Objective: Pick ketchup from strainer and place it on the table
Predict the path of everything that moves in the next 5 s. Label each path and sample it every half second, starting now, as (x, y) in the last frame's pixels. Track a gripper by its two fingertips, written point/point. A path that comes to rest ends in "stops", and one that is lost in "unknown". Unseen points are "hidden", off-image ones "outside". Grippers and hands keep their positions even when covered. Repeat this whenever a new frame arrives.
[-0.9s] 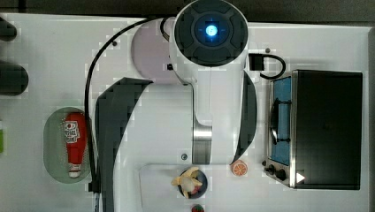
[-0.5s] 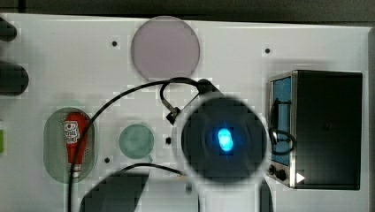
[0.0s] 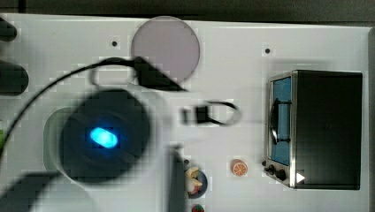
red ketchup bottle: hidden (75, 141) (75, 141) (76, 141) (77, 141) (78, 140) (73, 143) (59, 142) (69, 127) (126, 99) hidden
gripper: (171, 130)/(136, 105) (94, 134)/(60, 123) (52, 146)/(18, 144) (69, 145)/(40, 144) (90, 145)/(64, 144) (85, 142)/(67, 142) (79, 145)/(62, 144) (59, 152)/(38, 148) (69, 136)/(47, 134) (132, 98)/(109, 95) (213, 94)/(192, 89)

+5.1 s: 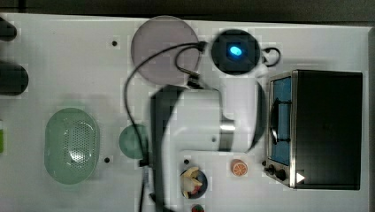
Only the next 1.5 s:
red ketchup bottle: hidden (213, 124) hidden (199, 121)
gripper: (224, 97)/(203, 91) (226, 114)/(208, 107) (205, 121)/(189, 116) (203, 126)/(182, 119)

